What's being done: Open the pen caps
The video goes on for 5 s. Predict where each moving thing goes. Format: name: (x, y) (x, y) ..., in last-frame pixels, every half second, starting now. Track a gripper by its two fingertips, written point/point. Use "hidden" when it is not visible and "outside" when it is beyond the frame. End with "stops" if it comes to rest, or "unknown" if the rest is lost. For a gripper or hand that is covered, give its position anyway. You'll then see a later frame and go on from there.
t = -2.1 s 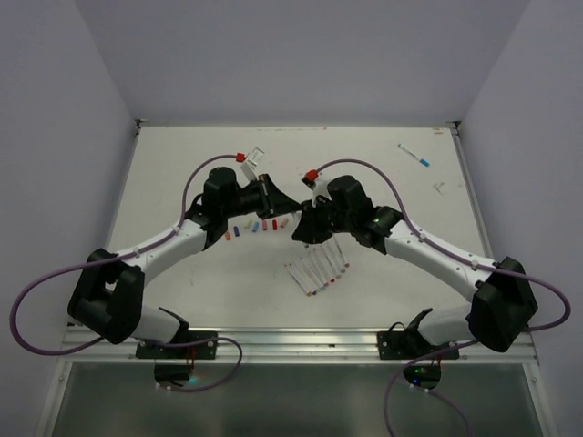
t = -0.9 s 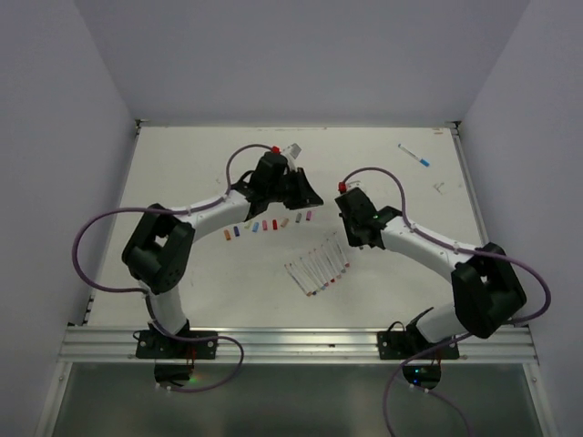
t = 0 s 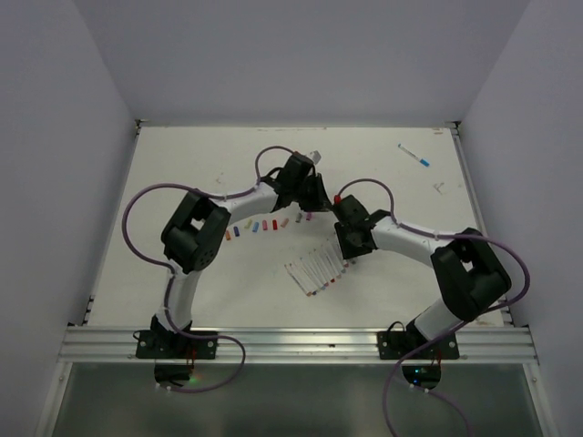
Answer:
white pen with blue end: (411, 153) (411, 153) (411, 153) (411, 153) hidden hidden hidden (411, 154) (396, 158) (360, 165) (337, 175)
blue pen cap: (424, 163) (424, 163) (424, 163) (424, 163) hidden hidden hidden (422, 164) (401, 171) (359, 182) hidden
robot's left gripper: (330, 209)/(332, 209) (323, 215)/(325, 215) (315, 212)/(323, 212) (312, 210)/(323, 210) (316, 173)/(330, 174) (298, 216)/(313, 220) (299, 226)/(314, 231) (300, 227)/(314, 233) (296, 229)/(309, 235) (292, 235)/(305, 237) (296, 217)/(307, 218)
robot's right gripper: (347, 255)/(356, 253) (351, 227)/(362, 225) (357, 227)/(369, 225) (365, 223)/(377, 223) (384, 174)/(397, 177) (392, 151)/(412, 153) (391, 149)/(414, 149) (408, 155)/(428, 159) (405, 161)/(407, 162) (377, 180)/(377, 180) (336, 182)/(337, 182)

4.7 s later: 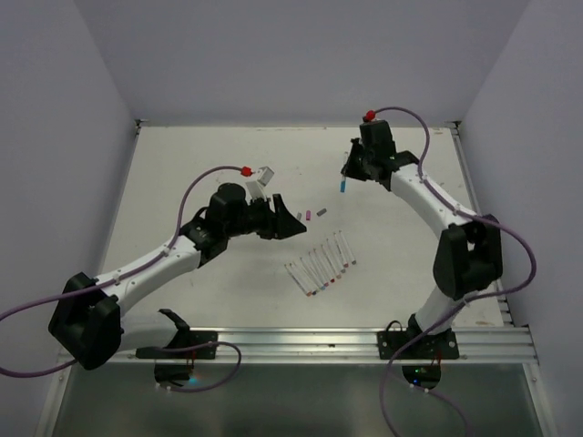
white pen with blue end: (345, 168) (331, 179) (317, 190) (312, 194) (312, 193) (310, 195) (309, 196) (309, 194) (309, 194) (308, 196) (305, 199)
blue pen cap: (343, 187) hidden hidden hidden hidden hidden hidden hidden (305, 217) (302, 219) (299, 221)
robot's left gripper: (293, 226)/(305, 228) (300, 213)/(310, 214) (310, 216)/(318, 217) (315, 216)/(316, 216) (314, 219)/(314, 219) (312, 220)/(312, 221) (312, 222)/(314, 222) (313, 226)/(318, 227) (312, 226)/(313, 226) (308, 218)/(311, 218) (305, 221)/(308, 222)
robot's right gripper: (346, 172)/(347, 172) (332, 194)/(332, 194) (314, 199)/(314, 199) (312, 198)/(312, 198) (309, 199)/(311, 200) (304, 201)/(308, 202) (305, 202)/(306, 202) (303, 200)/(305, 200) (305, 200)/(306, 201) stops

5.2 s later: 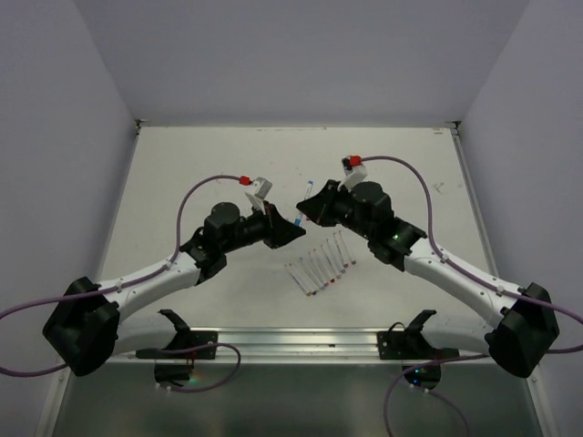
white pen with blue end: (304, 200) (312, 200) (317, 197) (319, 196) (316, 197) (313, 198) (312, 196) (322, 191) (353, 177) (361, 202) (362, 241)
robot's left gripper: (302, 228)/(304, 229) (300, 235)/(300, 236) (300, 226)/(305, 239) (300, 214)/(310, 226) (302, 220)/(308, 227) (306, 221)/(309, 225) (308, 223)/(308, 223) (306, 228)/(307, 229) (302, 224)/(302, 225) (299, 209)/(300, 209) (312, 213)/(313, 213)
robot's right gripper: (302, 204)/(303, 204) (306, 210)/(306, 209) (312, 197)/(313, 196) (312, 201)/(313, 201) (309, 204)/(310, 203) (305, 205)/(306, 205) (306, 202)/(307, 201) (328, 174)/(329, 174) (355, 159)/(357, 159) (370, 228)/(372, 228) (363, 245)/(365, 245)

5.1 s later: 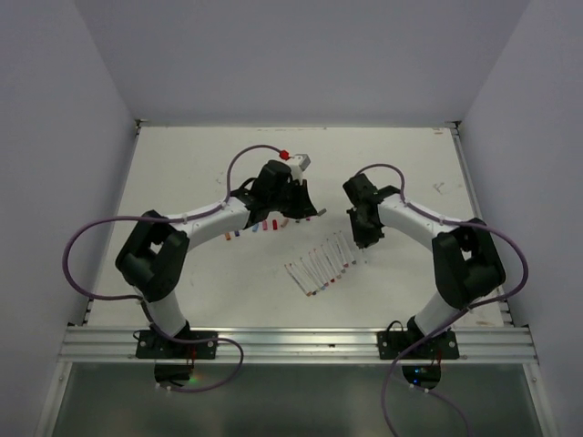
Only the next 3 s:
robot's left gripper: (314, 212)/(315, 212) (319, 205)/(320, 205) (327, 206)/(328, 206) (337, 210)/(338, 210) (331, 213)/(332, 213) (326, 211)/(332, 212) (325, 209)/(338, 213)
robot's right gripper: (362, 246)/(364, 246) (358, 251)/(365, 250) (360, 231)/(379, 231) (369, 221)/(392, 222) (370, 227)/(392, 228) (370, 230)/(392, 231) (364, 231)/(393, 231)

